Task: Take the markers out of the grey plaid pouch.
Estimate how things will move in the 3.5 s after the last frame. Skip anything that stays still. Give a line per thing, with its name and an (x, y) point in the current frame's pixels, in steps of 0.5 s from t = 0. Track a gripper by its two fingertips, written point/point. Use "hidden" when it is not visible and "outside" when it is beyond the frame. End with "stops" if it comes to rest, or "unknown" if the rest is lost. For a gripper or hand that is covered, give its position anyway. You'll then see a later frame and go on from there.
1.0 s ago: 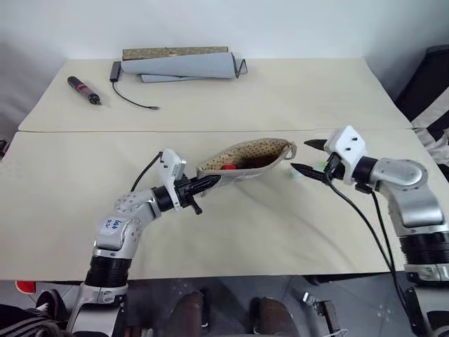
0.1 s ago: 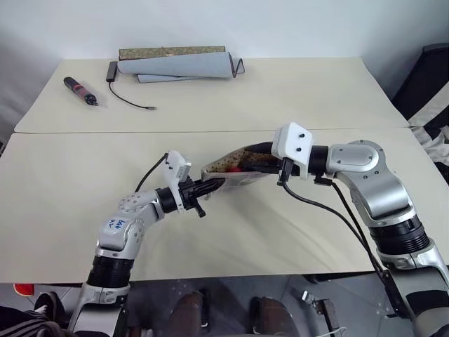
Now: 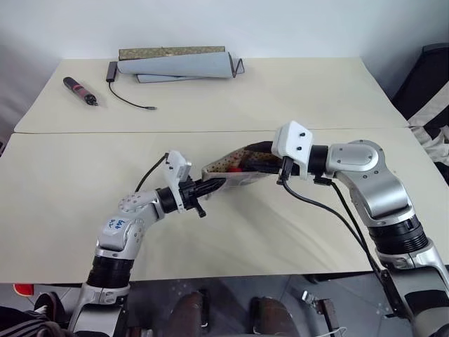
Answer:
grey plaid pouch: (248, 166) (250, 172) (249, 176) (246, 176) (229, 162) (178, 140) (168, 159) (168, 161)
red-capped marker: (249, 170) (251, 175) (253, 179) (250, 182) (253, 156) (305, 164) (308, 185) (304, 200)
left gripper: (226, 178)/(226, 180) (228, 183)/(228, 185) (229, 187)/(229, 190) (227, 188)/(227, 190) (207, 171)/(208, 173) (159, 148)/(161, 150) (148, 166)/(154, 171) (145, 170)/(164, 191)
right gripper: (243, 148)/(240, 166) (247, 164)/(246, 176) (237, 175)/(238, 185) (233, 178)/(234, 185) (236, 148)/(235, 163) (285, 159)/(284, 168) (289, 179)/(288, 188) (277, 160)/(266, 186)

